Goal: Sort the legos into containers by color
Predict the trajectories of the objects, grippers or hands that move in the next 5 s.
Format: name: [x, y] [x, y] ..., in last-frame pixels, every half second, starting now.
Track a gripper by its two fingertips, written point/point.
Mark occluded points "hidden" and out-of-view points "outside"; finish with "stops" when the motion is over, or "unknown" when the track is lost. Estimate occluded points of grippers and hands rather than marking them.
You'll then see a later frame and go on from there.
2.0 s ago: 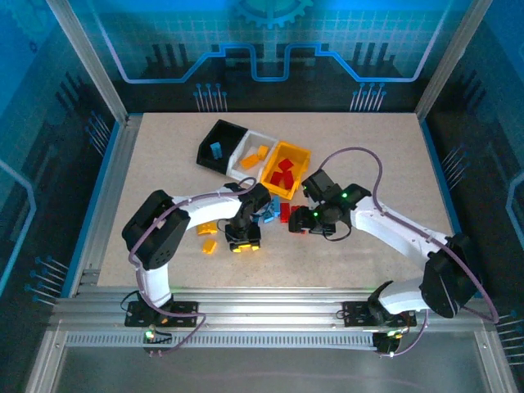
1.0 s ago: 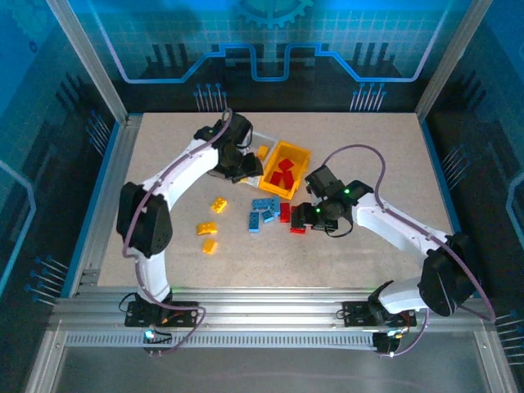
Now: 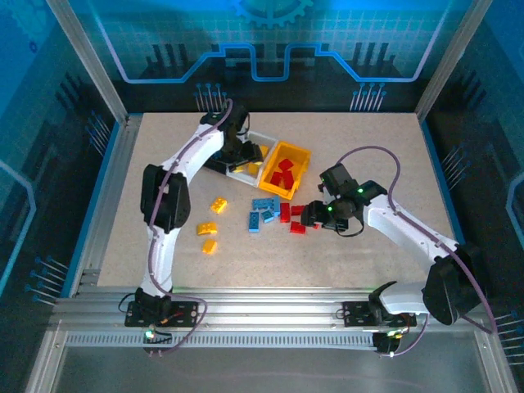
yellow lego brick: [219, 205] [219, 205] [219, 205] [218, 205] [218, 206] [215, 202] [209, 191] [203, 179] [225, 140] [253, 148] [263, 153]
robot's left gripper: [243, 169]/[258, 164] [215, 196]/[235, 198] [210, 193]/[228, 199] [210, 195]/[227, 200] [209, 198]/[229, 203] [207, 205]/[226, 209] [210, 208]/[219, 210] [203, 182]/[211, 180] [218, 135]/[224, 130] [251, 147]/[260, 140] [240, 156]/[253, 148]
robot's right gripper: [305, 222]/[323, 226] [293, 229]/[312, 232] [292, 232]/[310, 234] [289, 228]/[308, 230] [288, 229]/[307, 231] [285, 233]/[304, 233] [284, 235]/[303, 235] [287, 234]/[307, 233] [298, 224]/[317, 226] [299, 222]/[318, 225] [295, 224]/[314, 225]

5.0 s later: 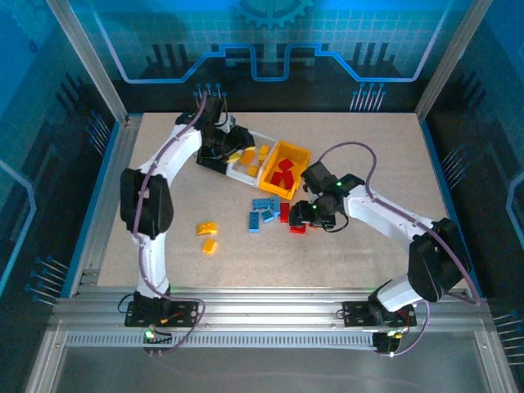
long yellow lego brick: [207, 228] [207, 228] [207, 228] [207, 228] [207, 228] [216, 209] [224, 189] [232, 170] [251, 153] [250, 160] [252, 160]
robot's left gripper: [239, 157]/[253, 148] [200, 207]/[224, 200] [188, 226]/[217, 221] [192, 228]/[219, 222] [196, 228]/[219, 223] [195, 233]/[218, 228] [199, 232]/[215, 228] [229, 169]/[244, 161] [245, 159]/[260, 148] [238, 165]/[259, 153] [202, 232]/[232, 232]
robot's right gripper: [294, 223]/[313, 225] [276, 228]/[295, 228] [272, 234]/[291, 232] [274, 234]/[293, 233] [279, 236]/[298, 235] [279, 237]/[298, 235] [280, 238]/[299, 236] [292, 230]/[311, 231] [313, 226]/[332, 229] [312, 228]/[330, 231] [304, 242]/[322, 244]

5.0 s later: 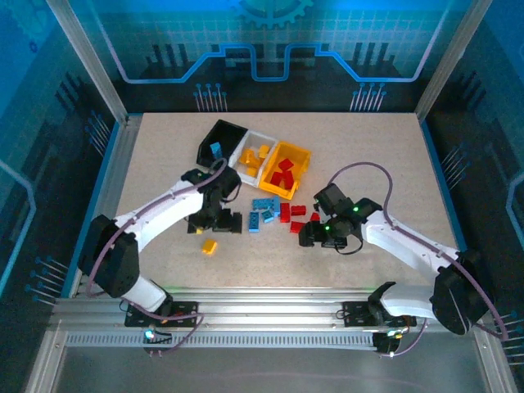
yellow lego brick: [210, 246] [210, 246] [210, 246] [212, 246] [219, 236] [242, 183] [256, 155] [254, 166] stops
red lego brick: [314, 220] [314, 220] [314, 220] [314, 220] [314, 220] hidden hidden [314, 220] [318, 221] [308, 186] [295, 174]
robot's left gripper: [202, 231]/[233, 232] [199, 238]/[225, 241] [201, 238]/[222, 240] [205, 246]/[219, 247] [217, 234]/[227, 233] [246, 156]/[255, 154] [249, 155]/[262, 150] [240, 158]/[259, 152] [224, 173]/[246, 167] [216, 211]/[241, 201] [219, 231]/[242, 217]
robot's right gripper: [304, 242]/[323, 244] [304, 248]/[324, 248] [312, 255]/[332, 256] [310, 255]/[329, 257] [305, 251]/[324, 252] [303, 233]/[322, 234] [314, 220]/[333, 223] [307, 214]/[324, 217] [313, 218]/[325, 220] [309, 190]/[317, 192] [281, 159]/[292, 162]

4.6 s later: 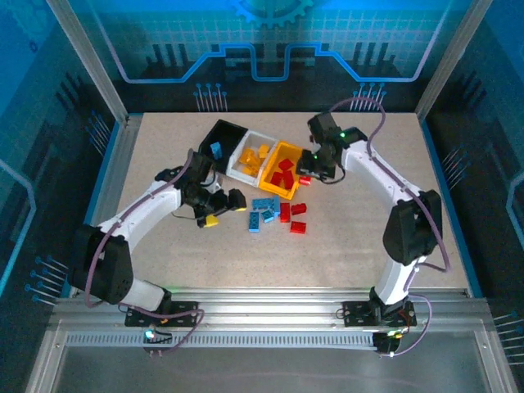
red lego brick: [305, 178] [292, 173] [280, 168] stops
blue lego brick: [254, 222] [254, 222] [254, 222] [254, 222] [254, 222] [250, 224] [221, 204] [219, 156] [222, 145] [227, 146] hidden
robot's left gripper: [219, 221]/[243, 209] [217, 231]/[241, 218] [221, 231]/[247, 226] [238, 225]/[260, 226] [244, 230]/[260, 231] [245, 231]/[253, 232] [222, 207]/[230, 205] [222, 158]/[230, 155] [224, 146]/[231, 143] [221, 148]/[232, 142] [218, 151]/[233, 142]
robot's right gripper: [301, 174]/[310, 177] [279, 158]/[292, 162] [287, 178]/[303, 182] [296, 200]/[313, 204] [301, 205]/[317, 208] [302, 206]/[318, 210] [292, 225]/[309, 230] [292, 232]/[310, 235] [293, 234]/[311, 237] [287, 229]/[307, 230] [289, 230]/[310, 230]

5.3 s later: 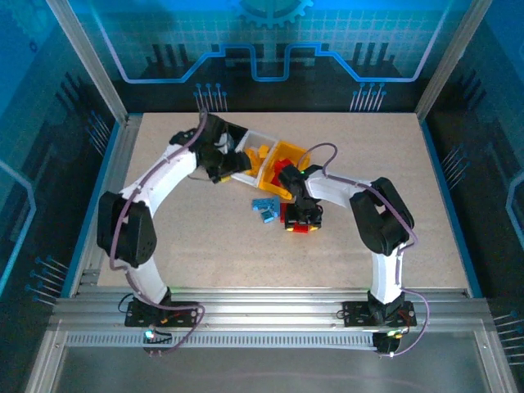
red lego brick: [300, 228] [309, 210] [302, 180] [286, 156] [290, 162] [294, 167] [296, 167] hidden hidden hidden [294, 168]
robot's left gripper: [231, 177]/[248, 170] [239, 225]/[261, 221] [239, 234]/[265, 228] [232, 234]/[259, 229] [231, 236]/[258, 231] [232, 236]/[259, 231] [236, 233]/[263, 227] [237, 232]/[264, 226] [229, 236]/[256, 229] stops
robot's right gripper: [293, 228]/[310, 228] [301, 225]/[314, 225] [293, 175]/[303, 181] [279, 146]/[287, 156] [280, 146]/[290, 158] [287, 149]/[298, 162] [309, 186]/[326, 192] [293, 205]/[311, 203] [290, 206]/[308, 203] [290, 205]/[306, 202] [294, 208]/[310, 206]

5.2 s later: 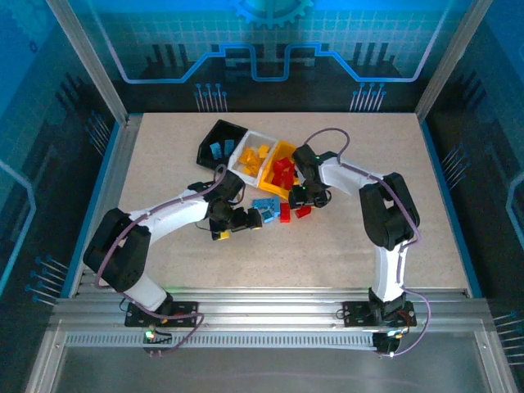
red lego brick: [303, 211] [304, 214] [304, 207] [292, 184] [282, 172] stops
red lego brick: [285, 213] [285, 213] [285, 213] [285, 213] [285, 213] [285, 213] [286, 214] [292, 217] [296, 215] [293, 190] [284, 167]
robot's left gripper: [229, 235]/[256, 227] [229, 236]/[256, 228] [227, 238]/[254, 230] [226, 237]/[253, 230] [220, 237]/[247, 231] [226, 223]/[251, 214] [218, 228]/[240, 211] [217, 230]/[238, 213] [220, 228]/[241, 212] [220, 226]/[242, 209] [213, 226]/[237, 213]
robot's right gripper: [295, 208]/[309, 207] [296, 215]/[314, 214] [300, 216]/[313, 215] [284, 174]/[296, 176] [277, 163]/[294, 167] [286, 199]/[303, 200] [280, 218]/[296, 216] [280, 214]/[291, 212] [291, 216]/[299, 214] [288, 178]/[296, 180] [281, 161]/[288, 164]

